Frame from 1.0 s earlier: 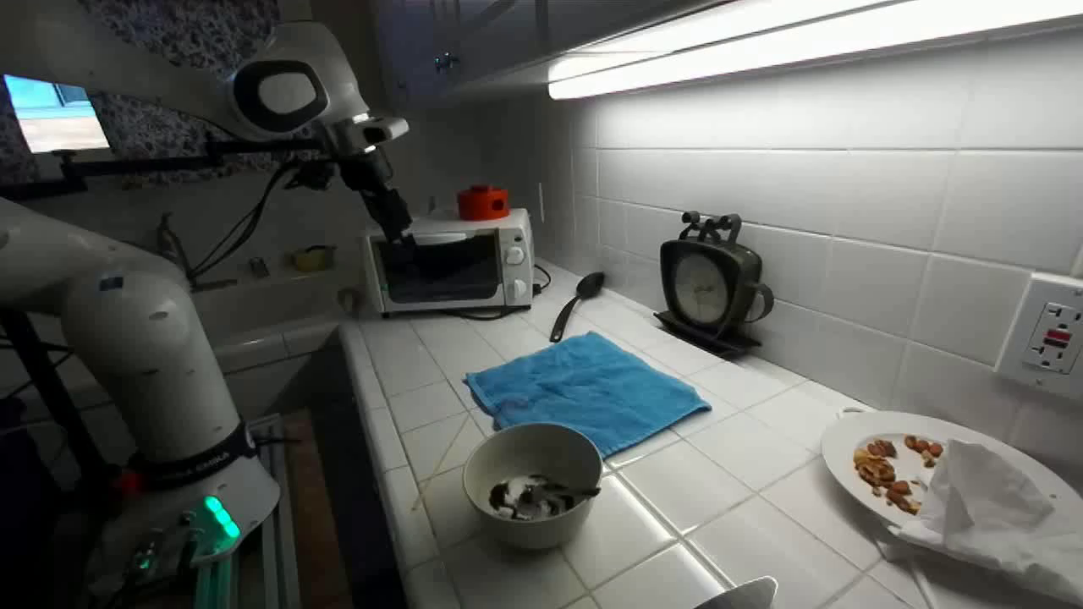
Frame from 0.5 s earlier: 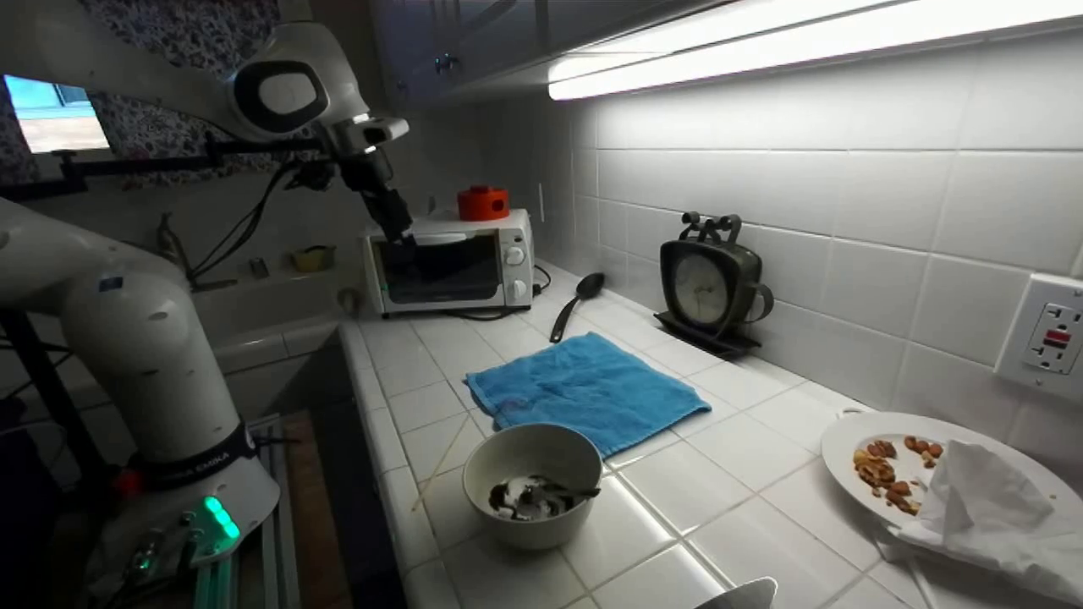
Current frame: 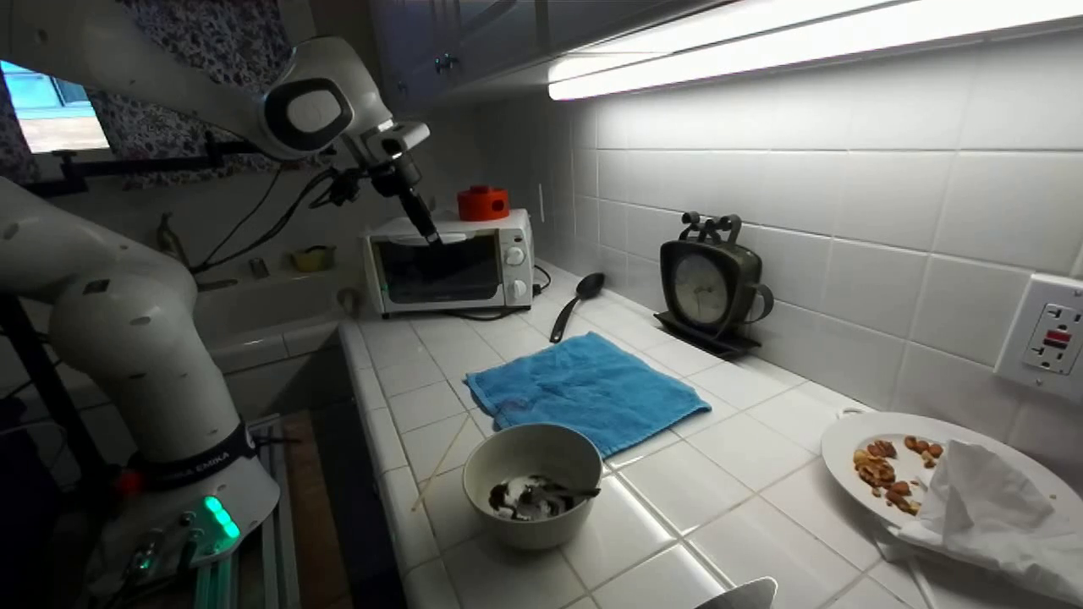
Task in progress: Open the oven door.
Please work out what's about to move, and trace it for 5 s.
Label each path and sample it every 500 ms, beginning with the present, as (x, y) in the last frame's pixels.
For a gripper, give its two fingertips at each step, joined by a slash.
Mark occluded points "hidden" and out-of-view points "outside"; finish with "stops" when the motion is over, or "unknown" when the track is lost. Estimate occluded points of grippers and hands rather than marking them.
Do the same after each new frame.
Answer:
gripper: (441, 250)/(435, 238) (447, 252)/(448, 235) (447, 244)/(447, 226) (443, 248)/(443, 230) (443, 250)/(444, 233) (443, 251)/(444, 233) (440, 258)/(443, 241) (437, 274)/(442, 256) (435, 286)/(441, 268) (432, 298)/(437, 279) (432, 302)/(435, 282)

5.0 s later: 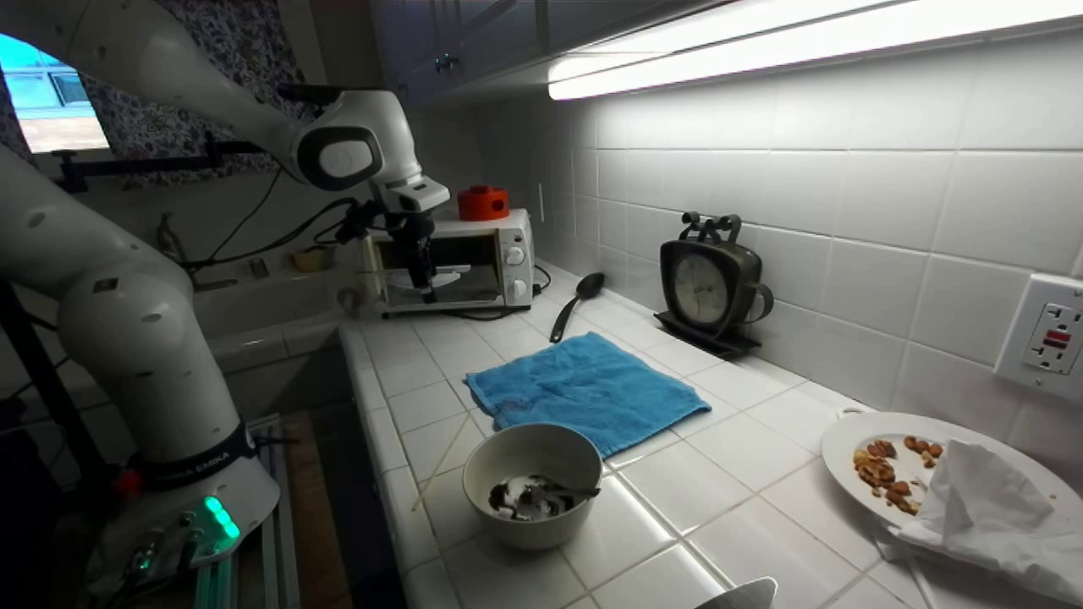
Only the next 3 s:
glass oven door with white handle: (435, 289) (435, 294) (434, 304) (432, 315) (431, 324) stops
gripper: (432, 302)/(435, 282) (434, 308)/(435, 287) (436, 319)/(436, 298) (436, 340)/(435, 318) (423, 361)/(421, 339) (427, 348)/(420, 331) (426, 271)/(408, 265)

